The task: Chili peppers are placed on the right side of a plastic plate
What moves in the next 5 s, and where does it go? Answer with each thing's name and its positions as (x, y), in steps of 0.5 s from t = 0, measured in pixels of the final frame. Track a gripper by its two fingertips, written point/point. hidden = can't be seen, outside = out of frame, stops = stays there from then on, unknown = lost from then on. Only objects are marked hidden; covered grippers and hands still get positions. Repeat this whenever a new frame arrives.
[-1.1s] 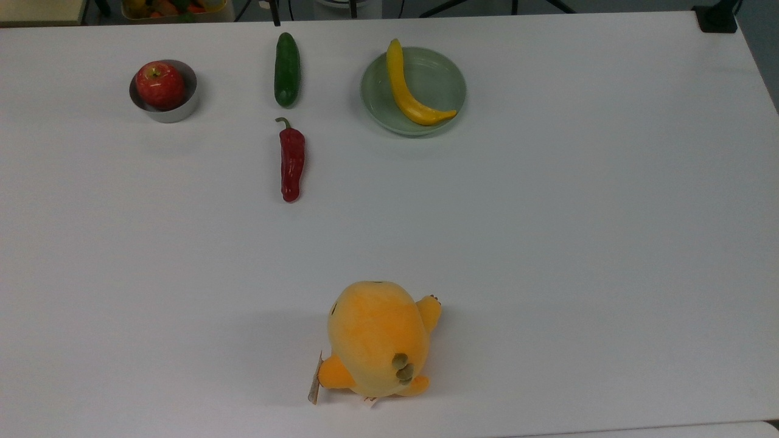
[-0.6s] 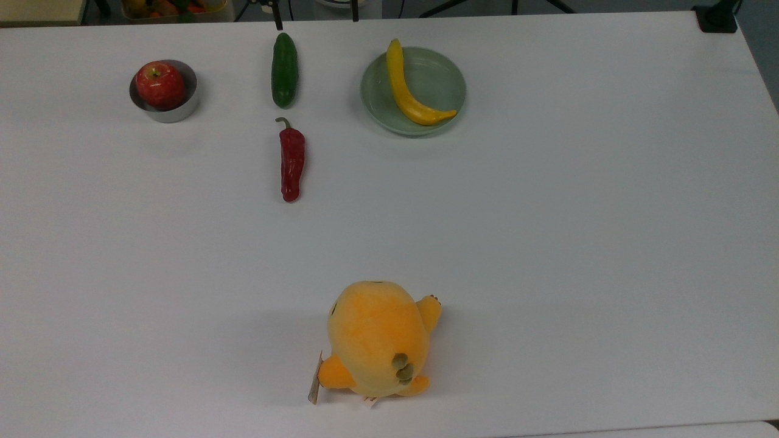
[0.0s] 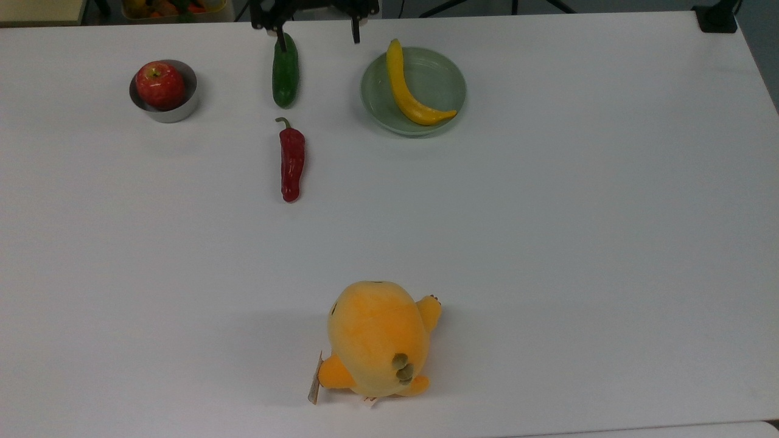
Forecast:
red chili pepper: (291, 161) (291, 161) (291, 161) (291, 161) (291, 161) (281, 161) (288, 119) (313, 79) (336, 79) (345, 84) (342, 83)
gripper: (286, 50)/(351, 42) (289, 109)/(349, 102) (270, 145)/(326, 141) (266, 167)/(319, 163) (262, 169)/(308, 166) (275, 170)/(294, 169) (277, 110)/(296, 109) (311, 86)/(329, 84) (333, 90)/(350, 87) (338, 93)/(362, 89) (322, 86)/(371, 79)

